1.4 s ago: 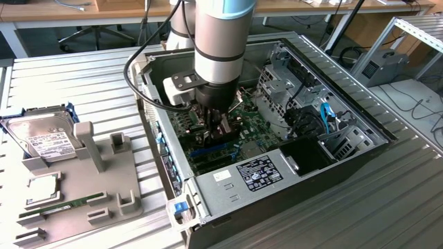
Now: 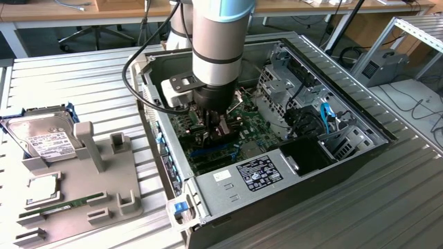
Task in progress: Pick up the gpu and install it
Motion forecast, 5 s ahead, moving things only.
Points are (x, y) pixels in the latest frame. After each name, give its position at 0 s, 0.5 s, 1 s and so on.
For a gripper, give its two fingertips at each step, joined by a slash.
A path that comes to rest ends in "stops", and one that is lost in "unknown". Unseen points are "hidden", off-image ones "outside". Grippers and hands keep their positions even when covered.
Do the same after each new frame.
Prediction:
gripper: (208, 135)/(211, 141) (208, 135)/(211, 141) (208, 135)/(211, 141) (208, 136)/(211, 141) (208, 136)/(211, 142) (208, 137)/(211, 142) (208, 137)/(211, 143) (208, 137)/(211, 143) (207, 135)/(212, 145) (207, 131)/(212, 141) (208, 126)/(214, 135)

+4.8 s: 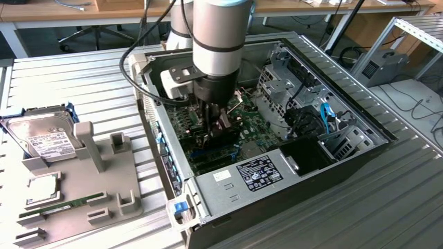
gripper: (208, 128)/(213, 138) (208, 123)/(214, 133) (213, 126)/(215, 129) (218, 126)/(218, 126) (219, 126)/(219, 126) (219, 126)/(219, 126) (219, 126)/(219, 126) (214, 128)/(214, 128) (209, 129)/(210, 130) (207, 131)/(207, 131) (203, 134)/(203, 134)

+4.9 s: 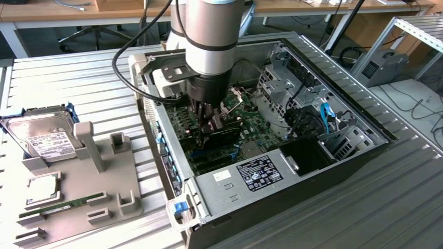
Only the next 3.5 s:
gripper: (204, 133)/(204, 133) (202, 135)/(202, 136) (201, 136)/(201, 136) (201, 134)/(201, 134) (205, 130)/(205, 130) (214, 128)/(214, 128) (220, 125)/(220, 125) (221, 123)/(221, 123)

